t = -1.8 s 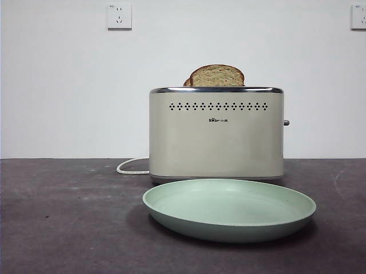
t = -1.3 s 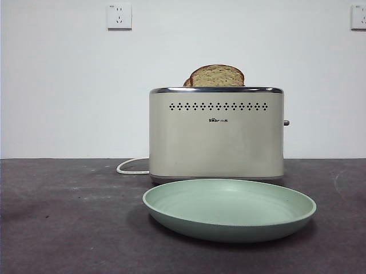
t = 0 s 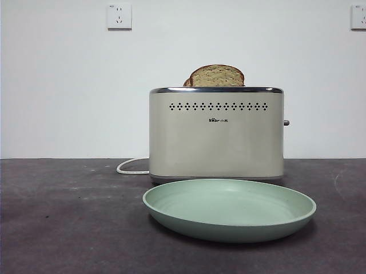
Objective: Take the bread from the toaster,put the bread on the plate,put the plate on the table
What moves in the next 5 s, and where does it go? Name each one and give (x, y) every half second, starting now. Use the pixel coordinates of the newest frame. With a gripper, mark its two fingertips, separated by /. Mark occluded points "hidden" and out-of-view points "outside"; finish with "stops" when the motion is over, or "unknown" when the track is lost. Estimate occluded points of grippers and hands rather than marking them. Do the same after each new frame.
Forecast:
slice of bread: (217, 99) (217, 99) (217, 99) (217, 99) (217, 99) (217, 99) (217, 98) (217, 69) hidden hidden hidden
left gripper: outside outside outside (185, 0)/(157, 14) (216, 48)/(185, 57) (220, 77)/(193, 78) (211, 81)/(200, 80) (205, 51)/(201, 50) outside outside outside

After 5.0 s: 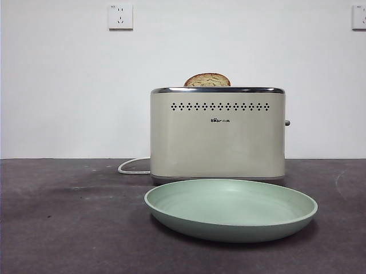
slice of bread: hidden (31, 17) (11, 21) (14, 14) (14, 14) (14, 14) (17, 12) (23, 6) (31, 2) (67, 46) (84, 112)
light green plate: (230, 210) (230, 210) (230, 210) (230, 210) (230, 210) (232, 210) (227, 181) (175, 129) (89, 95) (80, 97) (88, 117)
right gripper: outside (308, 82)/(362, 123) (292, 123)/(345, 159) (277, 173)/(325, 201) (285, 193)/(318, 208) (293, 203)/(308, 207) (288, 176)/(295, 176) (247, 128)/(254, 129) (180, 100)/(187, 101) (170, 94)/(177, 95) (178, 102)/(185, 103)

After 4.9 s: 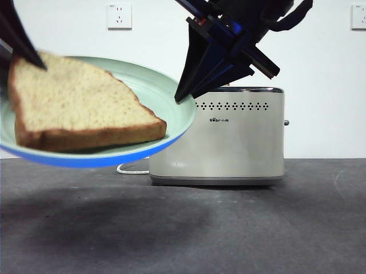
slice of bread: (80, 105) (93, 130) (96, 122) (126, 118) (153, 153) (160, 194) (156, 201) stops
light green plate: (87, 111) (90, 132) (97, 127) (126, 122) (152, 156) (159, 197) (155, 205) stops
left gripper: (46, 69)/(35, 80) (64, 86)/(30, 113) (66, 43)/(26, 77) outside outside outside outside outside outside outside outside
right gripper: (177, 102)/(184, 103) (180, 103)/(187, 105) (187, 111)/(194, 111) (206, 112)/(213, 113) (226, 148)/(232, 149) (229, 188)/(235, 189) (228, 157)/(246, 168) (233, 63)/(277, 94) outside outside outside

